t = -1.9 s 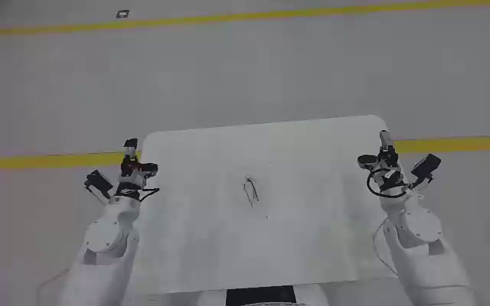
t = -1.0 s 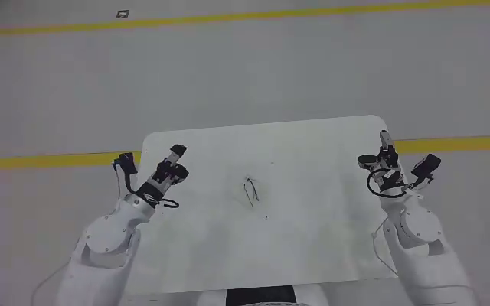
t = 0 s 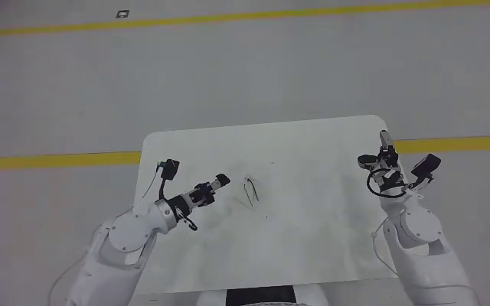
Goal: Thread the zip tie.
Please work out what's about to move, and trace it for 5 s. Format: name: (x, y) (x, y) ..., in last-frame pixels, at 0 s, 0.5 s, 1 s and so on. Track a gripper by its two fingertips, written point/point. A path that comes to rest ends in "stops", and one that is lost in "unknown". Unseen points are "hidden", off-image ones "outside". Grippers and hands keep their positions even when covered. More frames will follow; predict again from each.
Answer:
robot's left gripper: (206, 188)/(224, 174) (209, 189)/(231, 176) (211, 194)/(245, 191) (207, 190)/(245, 193) (213, 182)/(253, 195) (214, 183)/(255, 197) (220, 173)/(259, 187) (226, 173)/(265, 188) (223, 174)/(262, 186) (227, 173)/(266, 186) (233, 179)/(272, 190)

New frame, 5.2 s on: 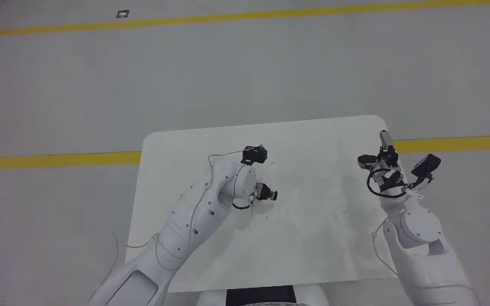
robot's left gripper: (235, 181)/(274, 192) (238, 183)/(264, 190) (248, 188)/(248, 188) (245, 190)/(250, 192) (246, 186)/(251, 187) (246, 187)/(254, 189) (245, 189)/(252, 191) (249, 190)/(251, 191) (247, 189)/(252, 191) (249, 191)/(249, 192) (247, 187)/(248, 188)

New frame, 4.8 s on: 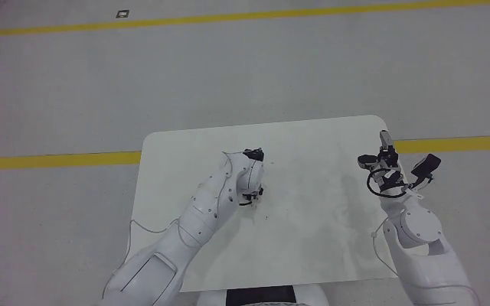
black zip tie: (254, 189) (254, 189) (253, 188) (250, 186) (251, 190) (239, 192) (239, 196) (242, 200) (237, 199) (240, 203) (245, 205)
robot's left gripper: (248, 188)/(249, 188) (246, 190)/(246, 190) (243, 188)/(244, 188) (243, 185)/(244, 185) (249, 189)/(249, 189) (234, 186)/(234, 186) (235, 197)/(235, 197) (239, 200)/(239, 200) stops

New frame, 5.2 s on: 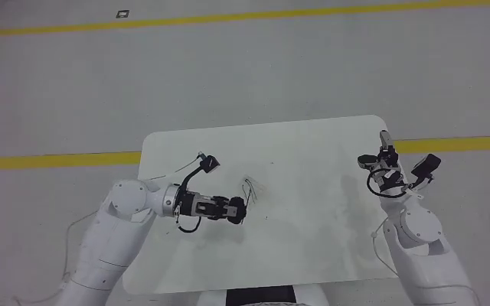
black zip tie: (247, 207) (247, 208) (247, 208) (247, 208) (244, 205) (236, 199) stops
robot's left gripper: (243, 208)/(243, 208) (244, 210)/(244, 210) (244, 210)/(244, 210) (244, 210)/(244, 210) (242, 205)/(242, 205) (233, 199)/(233, 199) stops
robot's right gripper: (386, 129)/(363, 155) (386, 129)/(363, 155) (386, 129)/(363, 155) (386, 129)/(363, 155) (386, 129)/(363, 155) (386, 129)/(363, 155) (351, 136)/(332, 161) (307, 159)/(297, 185) (294, 155)/(281, 193) (267, 151)/(259, 192) (264, 150)/(256, 189)

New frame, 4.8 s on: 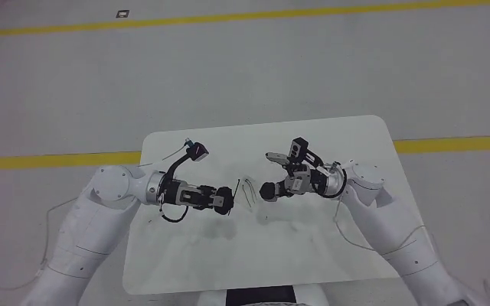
black zip tie: (234, 197) (234, 197) (234, 197) (234, 197) (234, 197) (234, 196) (234, 194) (243, 175) (247, 161) (247, 153) (243, 151)
robot's left gripper: (231, 198)/(231, 198) (231, 198)/(231, 198) (231, 198)/(231, 198) (231, 198)/(231, 198) (231, 198)/(231, 198) (231, 198)/(231, 198) (231, 198)/(231, 198) (225, 181)/(223, 185) (217, 171)/(217, 175) (227, 163)/(219, 155) (231, 164)/(217, 151)
robot's right gripper: (267, 149)/(259, 191) (251, 151)/(243, 189) (244, 151)/(237, 184) (236, 158)/(234, 182) (236, 170)/(236, 176) (236, 173)/(235, 174) (235, 172)/(235, 172) (247, 156)/(246, 156) (251, 147)/(250, 148) (255, 136)/(255, 137) (258, 133)/(258, 133)

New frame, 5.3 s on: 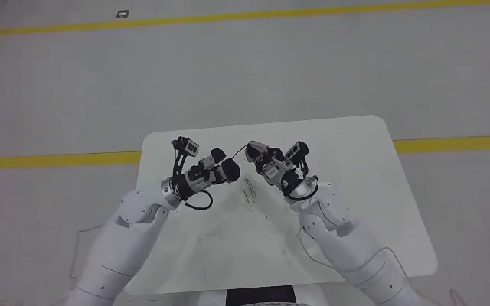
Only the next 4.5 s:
robot's left gripper: (236, 164)/(220, 149) (238, 161)/(219, 144) (238, 162)/(217, 143) (239, 159)/(218, 139) (240, 154)/(229, 141) (242, 153)/(234, 142) (242, 152)/(238, 146) (240, 150)/(239, 149) stops

